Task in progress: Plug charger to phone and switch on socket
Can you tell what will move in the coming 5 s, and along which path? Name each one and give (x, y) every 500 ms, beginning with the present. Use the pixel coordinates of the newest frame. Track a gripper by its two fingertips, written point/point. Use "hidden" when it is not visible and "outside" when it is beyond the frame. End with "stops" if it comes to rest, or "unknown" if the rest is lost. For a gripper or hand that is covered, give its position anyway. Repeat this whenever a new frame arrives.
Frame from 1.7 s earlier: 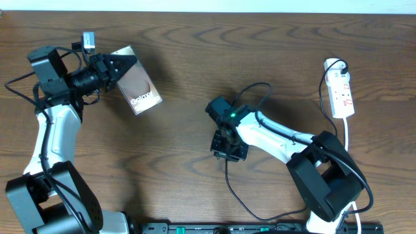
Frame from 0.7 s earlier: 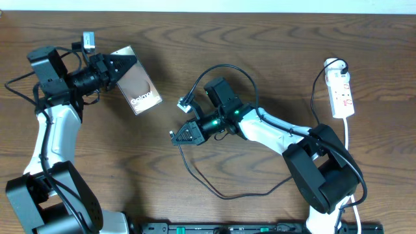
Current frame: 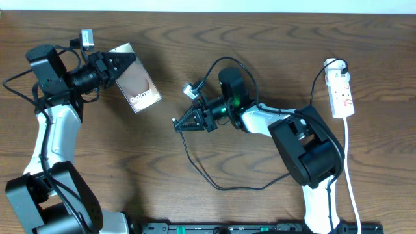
Galaxy smartphone: (135, 77) (145, 76) (152, 75) (156, 76) (158, 76) (158, 76) (158, 76) (159, 77) (161, 77) (159, 75) (157, 72)
black charger cable plug: (176, 124) (173, 122) (171, 120) (171, 117) (170, 116) (171, 115) (172, 114) (173, 114) (173, 114) (172, 112) (171, 109)
robot's left gripper: (133, 57)/(134, 56) (146, 54)/(147, 54) (154, 53)/(154, 53) (159, 54)/(160, 54) (161, 54)/(162, 54) (161, 54)/(162, 54) (162, 55)/(162, 55) (162, 56)/(162, 56) (166, 57)/(167, 57) (165, 55)/(166, 55) (164, 51)/(164, 51)
robot's right gripper: (176, 129)/(176, 129) (172, 127)/(172, 127) (172, 123)/(172, 123) (171, 120)/(171, 120) (171, 120)/(171, 120) (171, 121)/(171, 121) (173, 118)/(173, 118) (174, 119)/(174, 119) (174, 120)/(174, 120) (173, 117)/(173, 117) (170, 112)/(170, 112)

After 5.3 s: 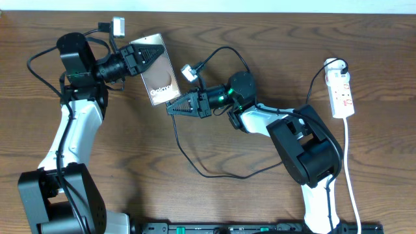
Galaxy smartphone: (155, 70) (154, 68) (150, 71) (147, 80) (147, 91) (162, 104) (171, 115) (173, 121) (170, 124) (167, 127) (164, 126)
black charger cable plug: (170, 107) (169, 105) (165, 108) (161, 115) (160, 124) (170, 136) (177, 144) (179, 149) (177, 151) (175, 153) (174, 153)
robot's left gripper: (162, 49)/(163, 49) (162, 48)/(162, 48) (154, 50)/(155, 50) (149, 56)/(150, 56) (146, 63)/(146, 63) (165, 87)/(166, 86) (173, 101)/(174, 101) (175, 108)/(176, 107) (174, 109)/(179, 105) (169, 114)/(178, 108) (160, 116)/(172, 108)
robot's right gripper: (169, 109)/(169, 109) (168, 107)/(168, 107) (168, 98)/(168, 92) (186, 79)/(191, 82) (216, 83)/(231, 95) (251, 77)/(278, 88) (254, 77)/(281, 89) stops

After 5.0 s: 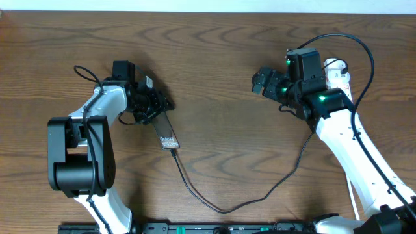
Galaxy smartphone: (164, 126) (168, 127) (174, 125) stops
black charger cable plug: (174, 153) (178, 153) (183, 153) stops
robot's left gripper: (160, 116)/(172, 108) (158, 118)/(170, 110) (157, 118)/(170, 110) (146, 120)/(161, 111) (131, 94)/(155, 85) (129, 91)/(154, 84) stops
robot's right gripper: (254, 78)/(281, 89) (254, 78)/(281, 90) (254, 79)/(281, 90) (254, 78)/(282, 90) (254, 78)/(282, 89) (308, 63)/(333, 81) (378, 76)/(404, 93) (334, 81)/(356, 88) (323, 83)/(347, 88) (326, 81)/(350, 85) (325, 80)/(348, 85)

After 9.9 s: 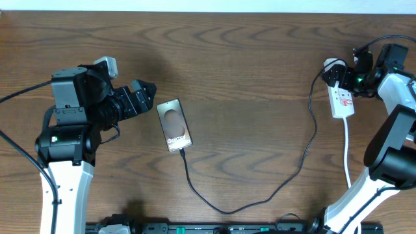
robot's left gripper: (129, 94)/(155, 86) (129, 94)/(155, 86) (129, 95)/(155, 87) (129, 95)/(155, 88) (129, 96)/(155, 88) (129, 96)/(155, 88) (130, 96)/(155, 88) (129, 96)/(155, 88) (129, 96)/(155, 88) (113, 112)/(143, 110) (109, 119)/(141, 125)
robot's right gripper: (324, 76)/(346, 84) (323, 77)/(346, 85) (324, 75)/(345, 84) (323, 76)/(344, 84) (324, 78)/(345, 88) (348, 85)/(376, 100) (344, 80)/(371, 97) stops

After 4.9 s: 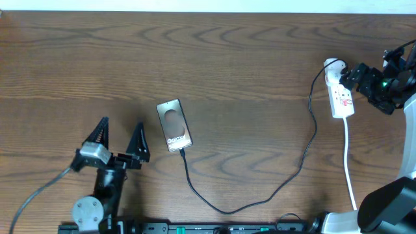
robot's left gripper: (108, 117)/(140, 122) (108, 124)/(138, 126) (101, 137)/(129, 129) (98, 136)/(128, 130) (101, 135)/(133, 131) (107, 133)/(139, 132) (111, 131)/(143, 133) stops
robot's right gripper: (342, 79)/(369, 97) (342, 79)/(369, 97) (342, 79)/(369, 97) (342, 79)/(369, 97) (342, 79)/(369, 97) (342, 79)/(369, 97) (342, 79)/(369, 97) (342, 79)/(369, 97) (342, 79)/(369, 97) (342, 79)/(369, 97) (312, 64)/(341, 74)

